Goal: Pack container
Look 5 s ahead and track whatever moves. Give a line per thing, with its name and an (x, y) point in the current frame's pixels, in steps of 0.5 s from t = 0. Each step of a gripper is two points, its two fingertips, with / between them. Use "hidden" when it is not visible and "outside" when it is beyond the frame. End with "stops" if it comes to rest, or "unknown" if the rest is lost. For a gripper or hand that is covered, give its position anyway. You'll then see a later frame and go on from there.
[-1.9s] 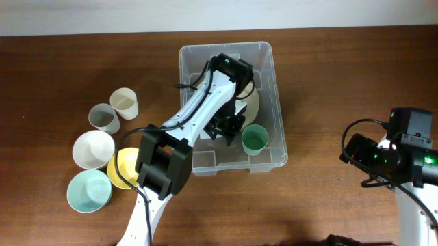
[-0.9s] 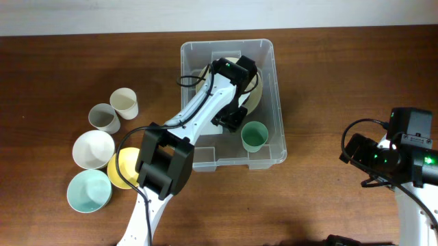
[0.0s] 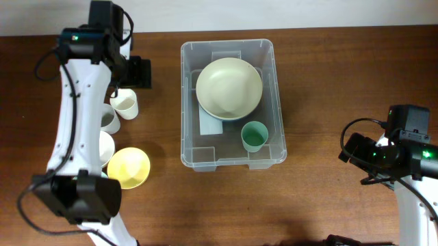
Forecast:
cream cup: (125, 103) (125, 103) (130, 106) (131, 86) (186, 90) (239, 117) (253, 125) (254, 130) (252, 135) stops
robot's left gripper: (112, 84)/(147, 82) (125, 101)/(155, 99) (140, 111)/(147, 110) (140, 88)/(141, 88) (204, 87)/(205, 87) (254, 131)/(254, 131) (262, 131)/(262, 132) (255, 127)/(266, 135) (139, 83)/(163, 85) (104, 104)/(125, 99) (109, 113)/(129, 109)

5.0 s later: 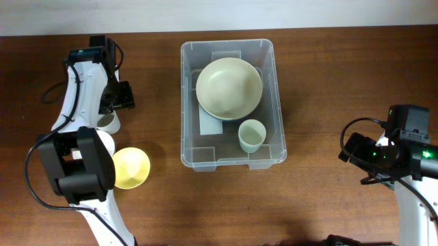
grey cup: (104, 118) (105, 114) (120, 91) (189, 87) (218, 107) (247, 127) (253, 133) stops
robot's left gripper: (109, 113)/(129, 109) (117, 119)/(119, 119) (132, 83)/(132, 83) (220, 97)/(221, 98) (248, 121)/(249, 121) (255, 134)/(259, 136) (219, 106)/(244, 125) (84, 104)/(122, 93) (117, 145)/(149, 136) (132, 173)/(161, 165) (145, 169)/(146, 169)

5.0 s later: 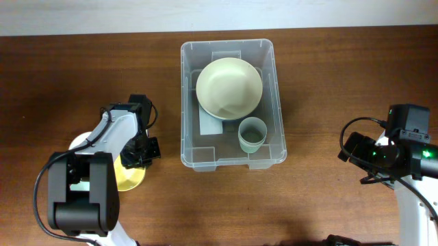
small yellow bowl: (125, 171) (123, 143) (171, 127) (197, 131) (202, 140) (209, 141) stops
small white bowl: (88, 150) (88, 150) (88, 150) (88, 150) (88, 150) (88, 150) (88, 150) (88, 150) (88, 150) (90, 152) (126, 132)
robot's left gripper: (145, 169)/(146, 169) (144, 140)/(144, 140) (197, 115)/(197, 115) (220, 135)/(220, 135) (218, 143)/(226, 145) (210, 129)/(221, 132) (88, 114)/(122, 90) (80, 139)/(103, 113) (97, 151)/(114, 136) (106, 143)/(106, 143) (95, 113)/(95, 113)

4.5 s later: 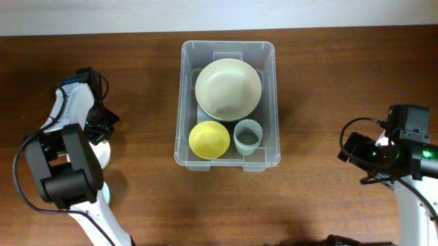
small white bowl: (90, 152) (126, 132) (162, 113) (194, 110) (194, 126) (199, 132) (205, 134) (208, 139) stops
robot's left gripper: (106, 143)/(106, 143) (95, 113)/(95, 113) (168, 89)/(168, 89) (215, 110)/(215, 110) (212, 132)/(212, 132) (218, 135)/(218, 135) (223, 133)/(223, 133) (215, 130)/(223, 132) (124, 102)/(138, 100) (72, 163)/(100, 143) (93, 184)/(116, 165)

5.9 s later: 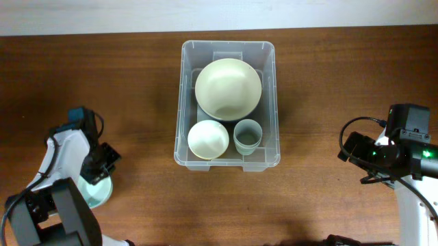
small mint bowl: (91, 188) (131, 169) (172, 150) (204, 135) (206, 137) stops
robot's left gripper: (109, 179)/(109, 179) (172, 123)/(172, 123) (210, 128)/(210, 128) (218, 136)/(219, 136) (197, 112)/(209, 116) (192, 109)/(198, 111) (197, 102)/(197, 102) (201, 110)/(201, 110) (198, 120)/(198, 120) (190, 107)/(192, 107) (98, 93)/(107, 90)
robot's right gripper: (345, 151)/(380, 171) (345, 151)/(380, 171) (345, 151)/(380, 171) (345, 151)/(380, 171) (345, 151)/(380, 171) (345, 151)/(381, 171) (345, 150)/(380, 170) (344, 151)/(379, 170) (344, 150)/(379, 170) (344, 150)/(379, 170) (330, 113)/(362, 121)

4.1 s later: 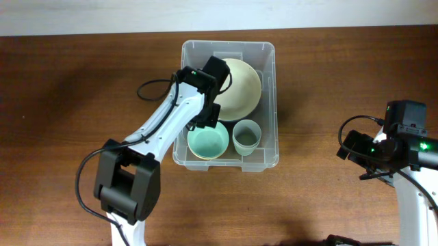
robot's left gripper: (198, 123)/(198, 123) (179, 97)/(186, 99) (92, 94)/(100, 91) (91, 95)/(99, 92) (91, 95)/(99, 92) (90, 76)/(102, 72) (87, 83)/(127, 75) (81, 91)/(125, 82) (72, 157)/(117, 143) (70, 161)/(115, 147) (70, 161)/(115, 147)
robot's right gripper: (344, 150)/(379, 170) (345, 147)/(379, 166) (318, 105)/(351, 110) (279, 94)/(307, 93) (270, 91)/(298, 88) (296, 81)/(327, 82) (307, 80)/(341, 81) (327, 90)/(366, 96) (330, 144)/(368, 154) (329, 150)/(367, 160) (335, 152)/(374, 163)

